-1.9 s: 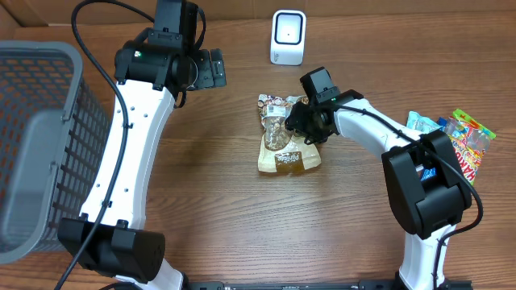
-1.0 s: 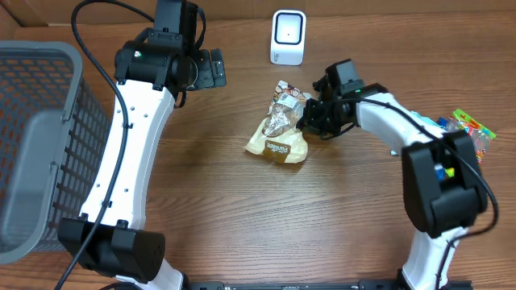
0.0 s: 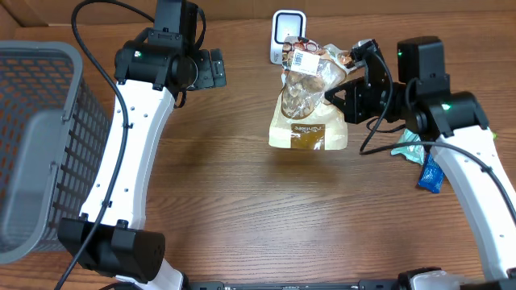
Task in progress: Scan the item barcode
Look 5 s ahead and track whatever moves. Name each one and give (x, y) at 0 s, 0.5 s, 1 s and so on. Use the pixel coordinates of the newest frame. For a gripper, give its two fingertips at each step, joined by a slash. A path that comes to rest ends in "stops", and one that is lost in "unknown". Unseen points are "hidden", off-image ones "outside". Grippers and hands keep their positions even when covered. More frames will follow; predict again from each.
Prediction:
cream and brown snack pouch: (313, 97) (315, 84) (308, 55) (314, 40) (321, 26) (331, 27) (325, 26) (319, 27) (304, 33) (275, 44) (254, 64)
robot's right gripper: (327, 95)/(327, 95) (332, 86)/(332, 86) (324, 50)/(324, 50) (331, 23)/(331, 23) (322, 29)/(322, 29) (333, 25)/(333, 25) (328, 25)/(328, 25) (322, 25)/(322, 25) (318, 25)/(318, 25) (316, 14)/(316, 14) (253, 63)/(253, 63)

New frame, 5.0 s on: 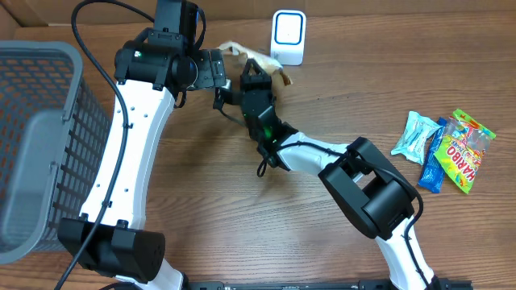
cream and brown snack pouch: (254, 64) (243, 106) (302, 110) (417, 122) (438, 119) (424, 95) (414, 76) stops
robot's right gripper: (253, 63)/(253, 63) (249, 100)/(249, 100) (324, 103)/(324, 103) (461, 120)/(461, 120) (454, 123)/(479, 145) (457, 99)/(506, 121) (464, 134)/outside (456, 122)/outside (421, 147)/(473, 151) (393, 160)/(438, 160) (390, 162)/(434, 162)

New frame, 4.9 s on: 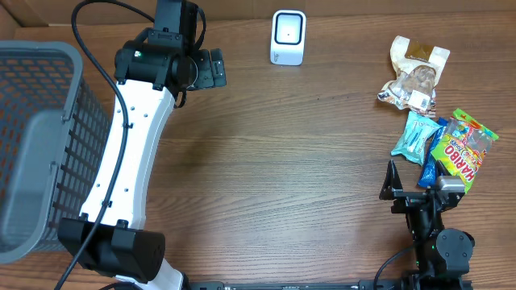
robot's left gripper: (171, 78)/(215, 70) (171, 78)/(215, 70) (173, 78)/(217, 70) (158, 101)/(205, 94) (140, 131)/(189, 138) (145, 157)/(192, 163) (152, 166)/(196, 173) stops

